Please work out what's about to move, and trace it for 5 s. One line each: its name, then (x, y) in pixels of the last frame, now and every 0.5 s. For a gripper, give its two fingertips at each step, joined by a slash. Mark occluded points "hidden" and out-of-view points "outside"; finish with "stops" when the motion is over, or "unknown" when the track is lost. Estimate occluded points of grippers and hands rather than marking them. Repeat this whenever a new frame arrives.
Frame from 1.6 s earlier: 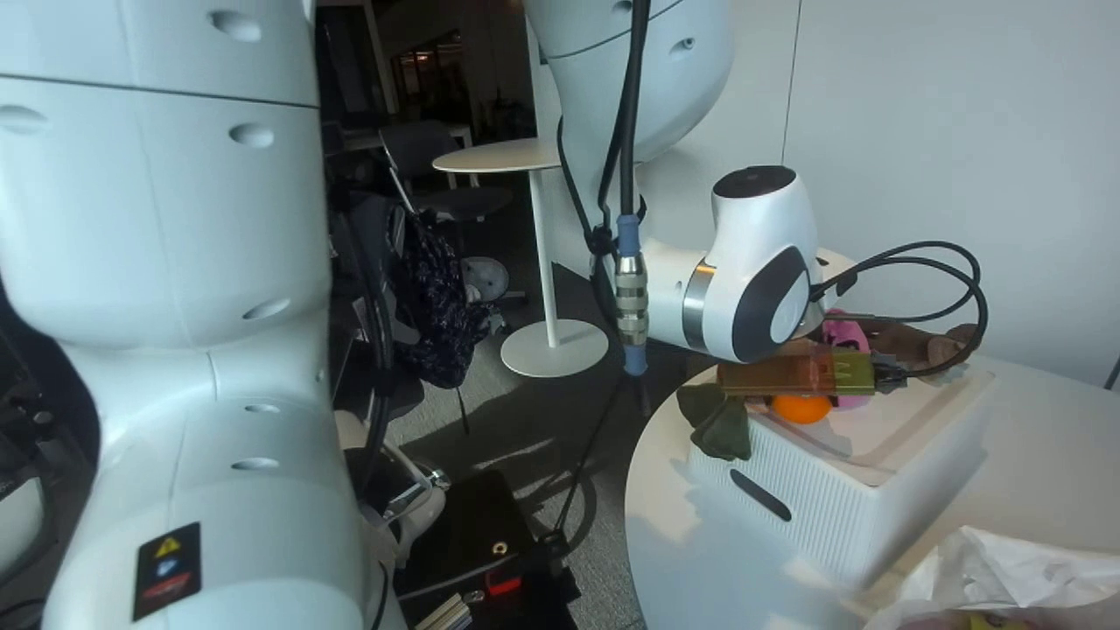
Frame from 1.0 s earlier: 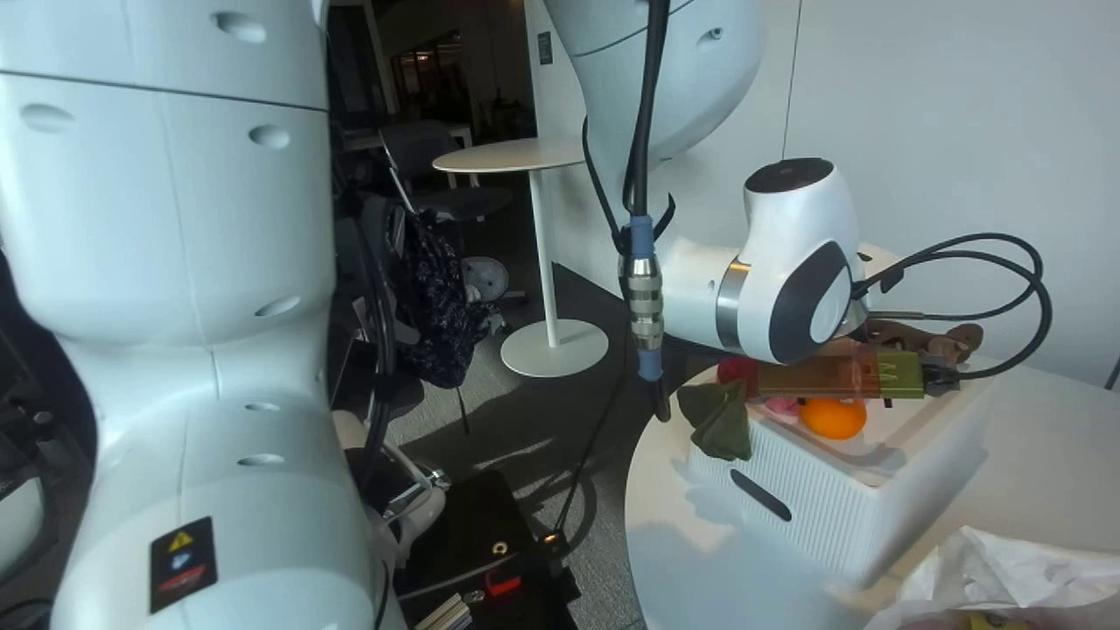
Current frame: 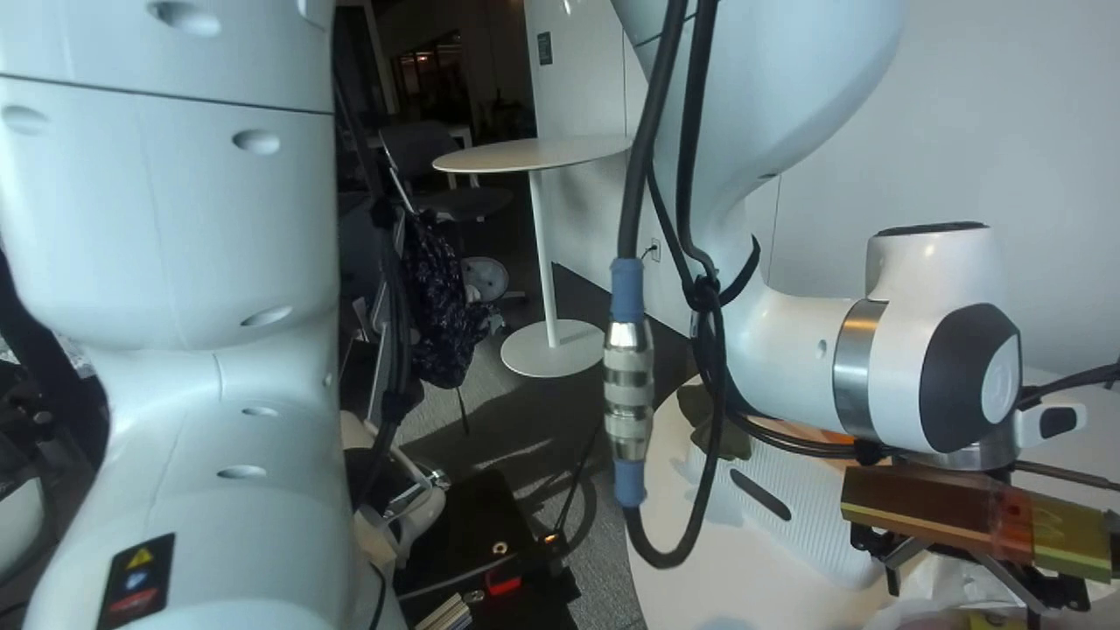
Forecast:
yellow tub with red lid: hidden hidden hidden hidden hidden hidden hidden hidden (905, 486) (801, 395) (787, 354)
gripper: (1025, 625)/(899, 589) outside outside outside outside outside outside outside (963, 526)/(903, 516) (805, 390)/(764, 385) (792, 341)/(759, 342)

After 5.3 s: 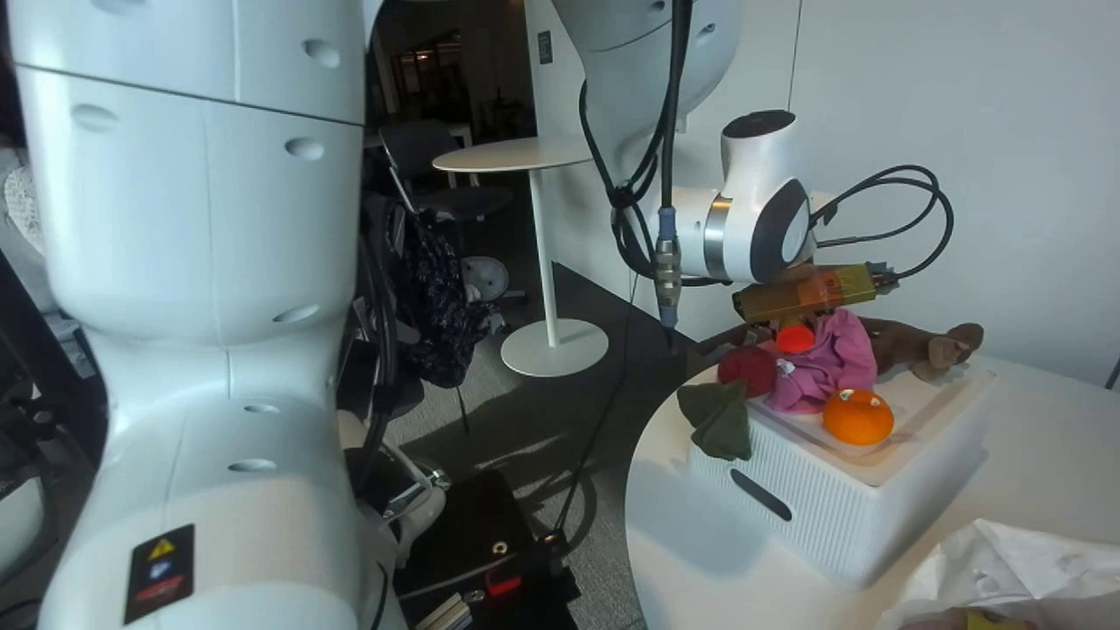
yellow tub with red lid: (795, 340) (821, 358) (814, 361) (804, 364) (803, 364) hidden hidden (803, 364) stops
gripper: (807, 330)/(776, 337) (847, 345)/(805, 358) (888, 332)/(820, 354) (1036, 371)/(926, 388) outside/(979, 588) outside outside/(882, 595) outside outside outside (1022, 616)/(937, 624)

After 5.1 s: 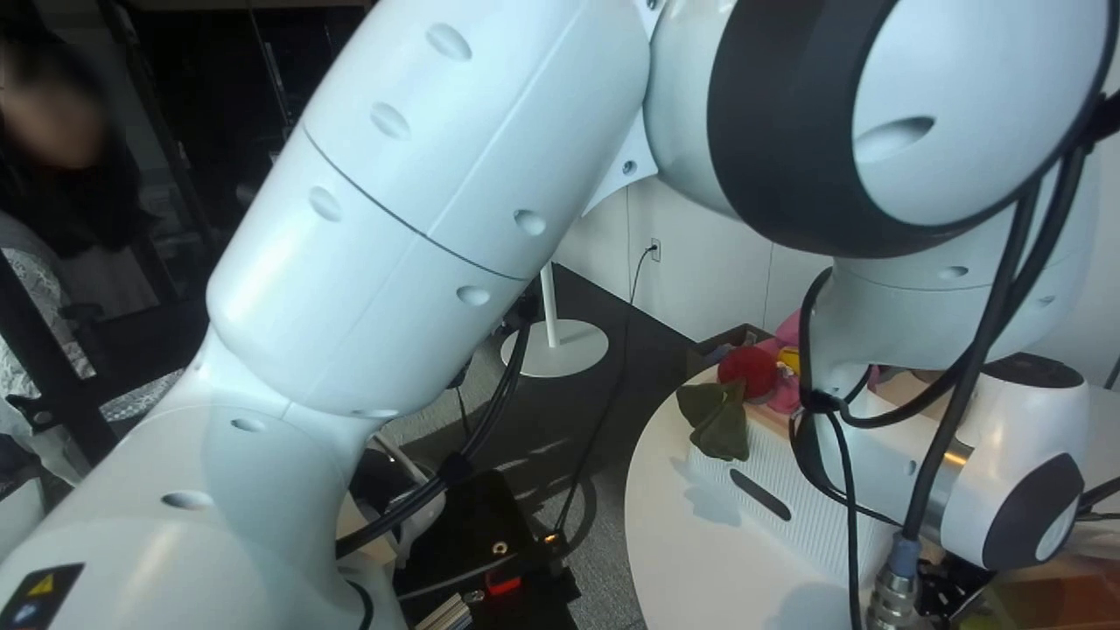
yellow tub with purple lid: hidden hidden hidden hidden (883, 422) (831, 372) (827, 341) (835, 344) (848, 366) (853, 373) (853, 373)
gripper: (1015, 618)/(938, 627) (1015, 628)/outside outside outside/(1029, 624) (906, 415)/(847, 422) (851, 359)/(805, 371) (833, 302)/(793, 320) (855, 313)/(815, 333) (859, 321)/(817, 342) (882, 319)/(821, 348) (918, 339)/(844, 362)

